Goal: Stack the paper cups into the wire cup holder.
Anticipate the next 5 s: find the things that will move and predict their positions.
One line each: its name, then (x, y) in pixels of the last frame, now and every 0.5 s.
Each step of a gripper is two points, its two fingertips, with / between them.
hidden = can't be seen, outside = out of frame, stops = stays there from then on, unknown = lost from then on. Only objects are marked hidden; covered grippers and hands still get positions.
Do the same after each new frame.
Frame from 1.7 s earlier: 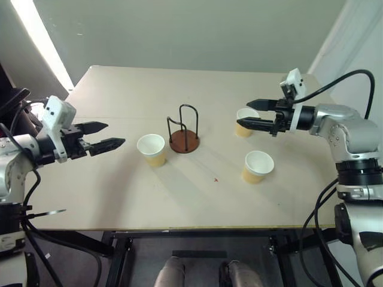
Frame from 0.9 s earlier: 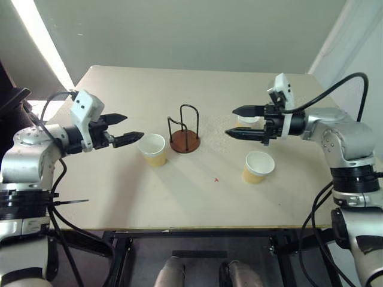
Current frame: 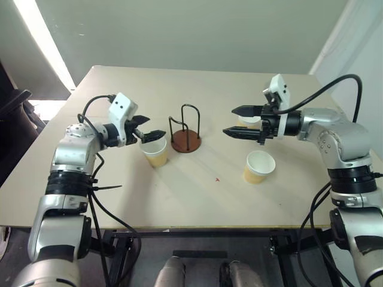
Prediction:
wire cup holder with wooden base: (185, 131) (186, 131) (187, 131) (188, 131) (189, 132) (193, 130) (206, 132) (211, 155) (217, 165) (219, 169) (219, 169)
left gripper: (150, 119)/(166, 132) (158, 119)/(173, 132) (166, 119)/(180, 132) (173, 119)/(186, 131) (182, 124)/(184, 126) (186, 122)/(188, 124) (200, 123)/(199, 126) (207, 142)/(206, 145) (215, 152)/(213, 157) (212, 151)/(210, 168) (199, 130)/(199, 156)
right gripper: (231, 111)/(223, 130) (232, 111)/(223, 130) (233, 110)/(223, 129) (234, 110)/(224, 129) (236, 110)/(226, 129) (239, 110)/(230, 129) (255, 115)/(247, 135) (267, 131)/(263, 154) (267, 133)/(262, 157) (265, 133)/(261, 157) (260, 126)/(257, 151)

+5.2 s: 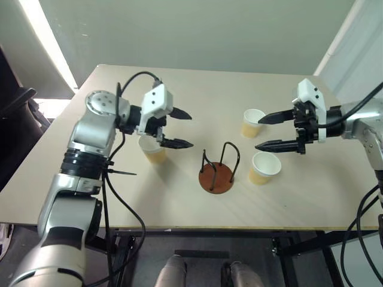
wire cup holder with wooden base: (218, 169) (217, 169) (215, 170) (214, 170) (214, 170) (213, 170) (210, 169) stops
yellow and white paper cup: (253, 123) (251, 123) (248, 122) (248, 122) (249, 121) (240, 112) (233, 117) (220, 135) (214, 142) (208, 167) (208, 167)
yellow and white paper cup: (153, 148) (150, 149) (147, 150) (147, 150) stops
yellow and white paper cup: (264, 167) (263, 167) (261, 167) (261, 167) (261, 167) (260, 166) (257, 165) stops
left gripper: (192, 118)/(194, 145) (178, 113)/(183, 140) (164, 109)/(173, 135) (162, 109)/(171, 135) (164, 111)/(172, 138) (169, 117)/(174, 143) (169, 121)/(172, 148) (169, 122)/(171, 150) (169, 123)/(171, 150) (164, 126)/(166, 154) (153, 136)/(153, 163)
right gripper: (257, 122)/(254, 147) (253, 119)/(250, 142) (248, 117)/(246, 136) (248, 119)/(246, 133) (249, 123)/(247, 130) (243, 115)/(240, 120) (241, 120)/(238, 128) (229, 138)/(227, 147) (221, 145)/(221, 153) (211, 134)/(219, 150) (204, 102)/(210, 128)

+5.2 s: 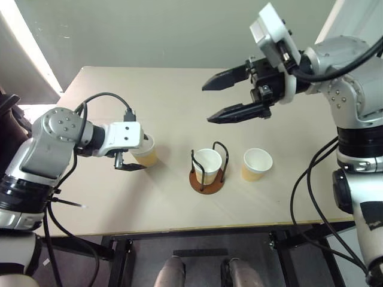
yellow and white paper cup: (144, 150) (144, 150) (145, 149) (158, 137) (186, 123) (208, 131) (215, 138) (214, 137) (213, 135) (210, 144) (207, 152)
left gripper: (148, 139)/(147, 167) (146, 141)/(144, 170) (148, 147)/(147, 167) (160, 143)/(162, 148) (185, 128)/(187, 135) (205, 133)/(208, 143) (211, 140)/(213, 151) (208, 139)/(211, 150) (207, 137)/(210, 149) (204, 146)/(206, 158) (206, 147)/(203, 161)
right gripper: (202, 89)/(207, 120) (205, 93)/(212, 122) (212, 99)/(219, 128) (223, 109)/(231, 137) (234, 108)/(241, 137) (245, 105)/(249, 134) (247, 108)/(250, 136) (248, 106)/(250, 134) (249, 103)/(251, 131) (248, 104)/(251, 132) (248, 107)/(251, 135)

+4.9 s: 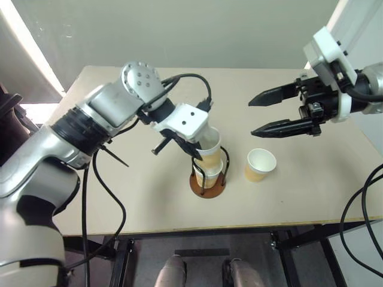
yellow and white paper cup: (206, 148) (209, 166) (208, 166) (206, 166) (206, 166) (203, 166) stops
yellow and white paper cup: (260, 165) (260, 165) (260, 165) (259, 164) (256, 161) (218, 109) (211, 141) (208, 144) (206, 151) (203, 162) (203, 162)
left gripper: (202, 150)/(203, 160) (224, 136)/(205, 166) (199, 117)/(190, 148) (180, 115)/(178, 146) (163, 120)/(164, 150) (158, 124)/(159, 154) (157, 128)/(157, 158) (159, 128)/(159, 159) (156, 123)/(160, 153) (152, 114)/(160, 143) (135, 114)/(149, 135)
right gripper: (248, 105)/(251, 133) (248, 117)/(250, 144) (249, 151)/(253, 176) (254, 157)/(260, 177) (257, 163)/(255, 170) (230, 111)/(223, 125) (221, 141)/(217, 154) (216, 146)/(213, 156) (207, 125)/(204, 140) (195, 87)/(189, 111) (240, 90)/(226, 104)

